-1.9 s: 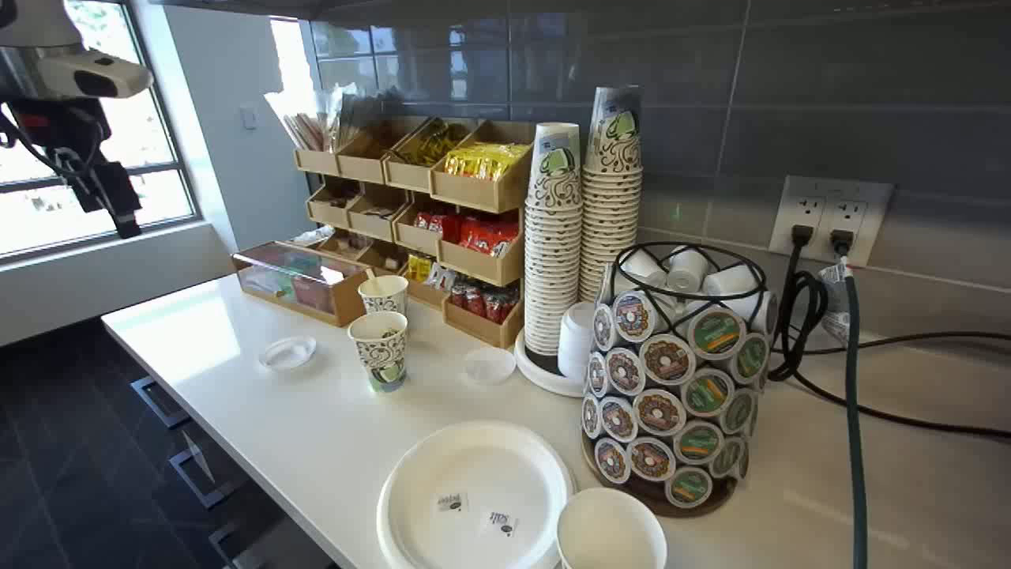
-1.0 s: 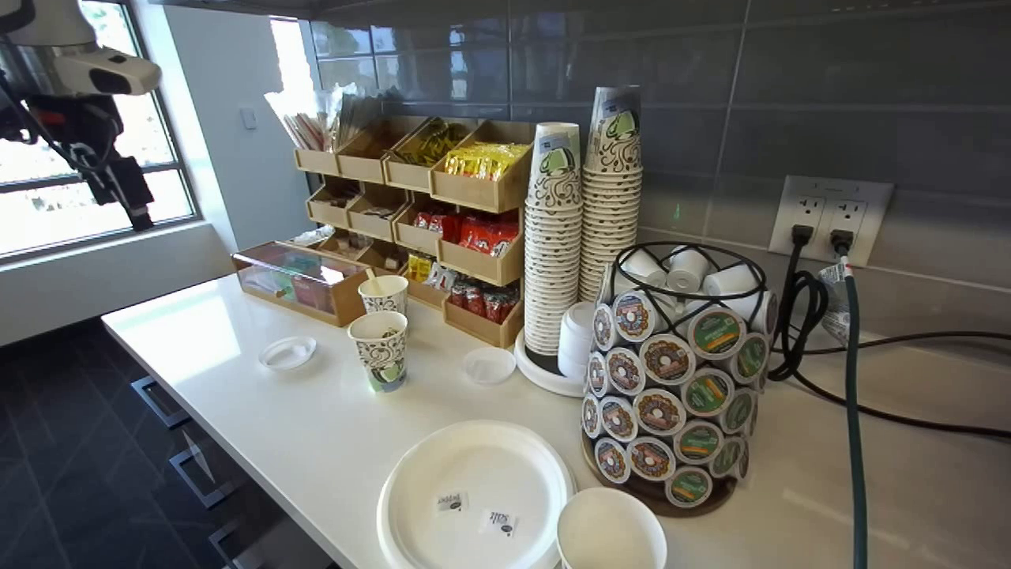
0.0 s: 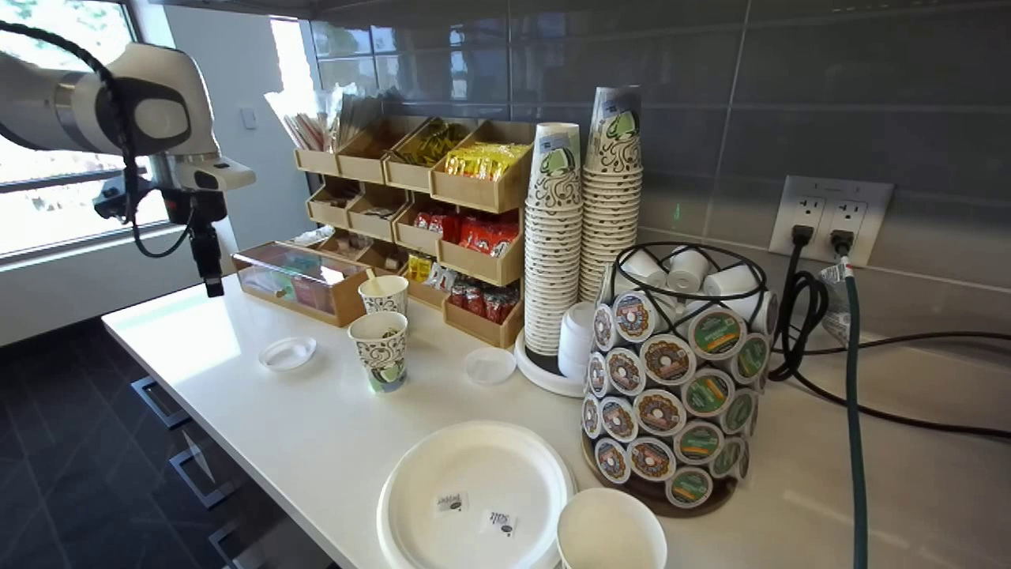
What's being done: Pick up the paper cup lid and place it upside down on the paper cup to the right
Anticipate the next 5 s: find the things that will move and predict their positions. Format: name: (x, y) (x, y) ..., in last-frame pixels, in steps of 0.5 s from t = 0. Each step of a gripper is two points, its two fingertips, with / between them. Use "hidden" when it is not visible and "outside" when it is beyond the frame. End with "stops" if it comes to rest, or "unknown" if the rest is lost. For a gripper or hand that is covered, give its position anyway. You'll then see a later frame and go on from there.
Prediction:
white plastic cup lid: (288, 352) (288, 352) (288, 352) (288, 352) (288, 352) (288, 352) (288, 352) (288, 352) (287, 351) (283, 336) (281, 323)
gripper: (219, 296)/(214, 276) (248, 319)/(247, 299) (268, 332)/(267, 311) (281, 345)/(281, 326) (283, 347)/(283, 333) (283, 345)/(282, 334) (286, 341)/(284, 333) (286, 340)/(286, 336) (286, 339)/(286, 338) (284, 319)/(284, 318) (281, 303)/(281, 302)

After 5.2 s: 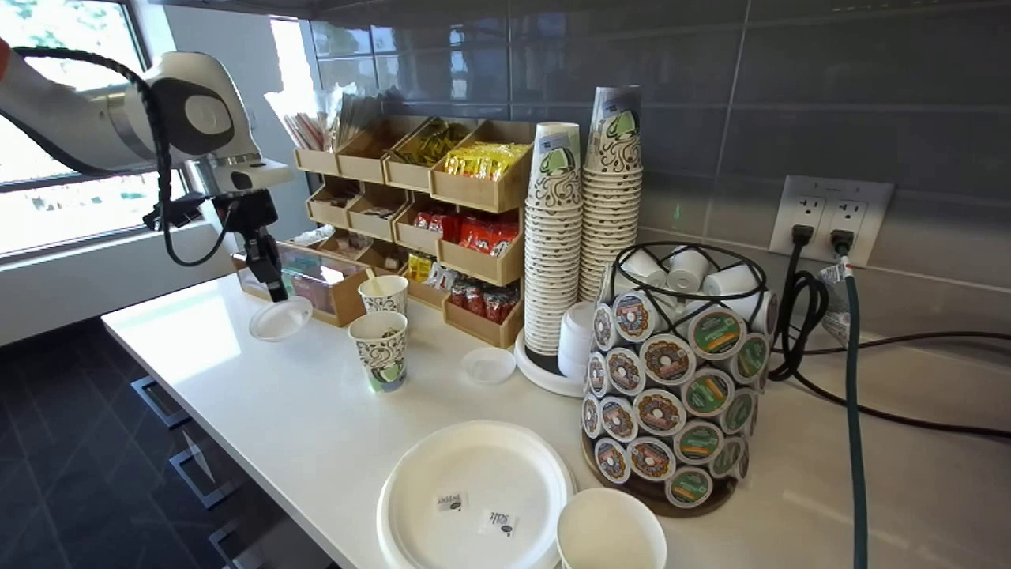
white plastic cup lid: (281, 319) (281, 294) (290, 287) (311, 294) (342, 305) (372, 315) (376, 324) stops
gripper: (282, 300)/(282, 300) (279, 274)/(279, 274) (286, 273)/(286, 273) (320, 277)/(320, 277) (349, 287)/(348, 287) (363, 303)/(363, 303) (368, 307)/(363, 307) (368, 279)/(350, 279) (355, 295)/(341, 284) (357, 319)/(354, 297) (353, 329)/(354, 305)

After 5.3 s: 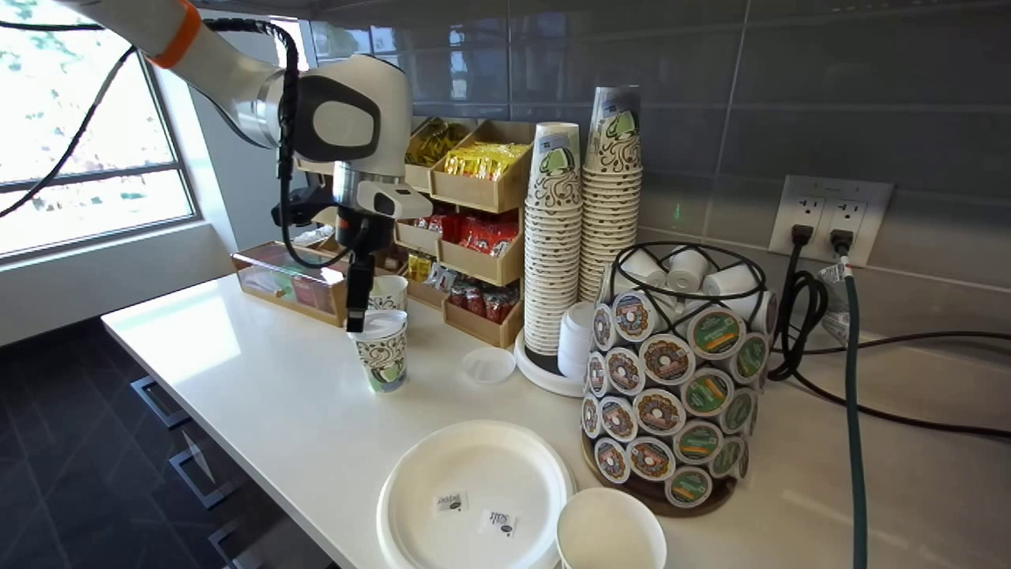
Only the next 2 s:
gripper: (356, 332)/(359, 308) (375, 335)/(376, 308) (384, 333)/(384, 307) (383, 307)/(377, 284) (361, 267)/(337, 252)

